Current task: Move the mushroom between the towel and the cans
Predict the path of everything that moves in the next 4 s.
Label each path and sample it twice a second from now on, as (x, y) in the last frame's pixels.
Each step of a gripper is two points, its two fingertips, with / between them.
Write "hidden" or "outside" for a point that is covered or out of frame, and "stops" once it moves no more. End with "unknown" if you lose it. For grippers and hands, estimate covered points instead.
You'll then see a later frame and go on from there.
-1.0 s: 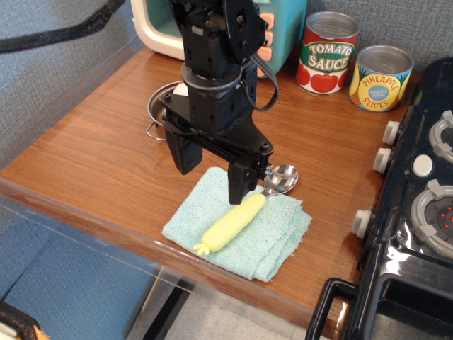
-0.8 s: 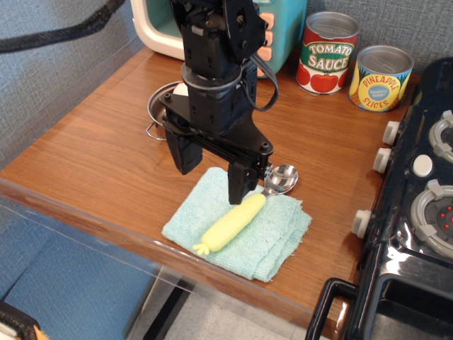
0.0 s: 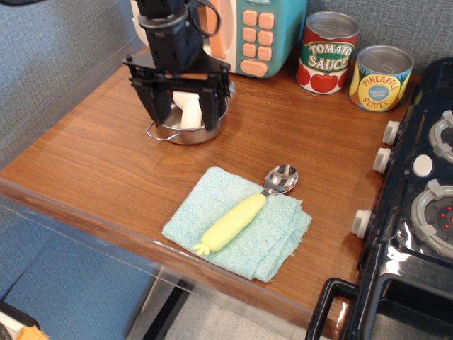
white toy mushroom with brown cap: (193, 103) (193, 103) (193, 103) (195, 100) (208, 78) (287, 120) (313, 138) (311, 138) (308, 135)
black robot gripper: (160, 123)/(211, 130) (159, 87)/(207, 89) (163, 90)/(209, 92) (177, 98)/(216, 101) (194, 70)/(226, 72) (274, 111)/(309, 115) (295, 131)/(337, 138) (289, 113)/(342, 122) (296, 81)/(353, 89)

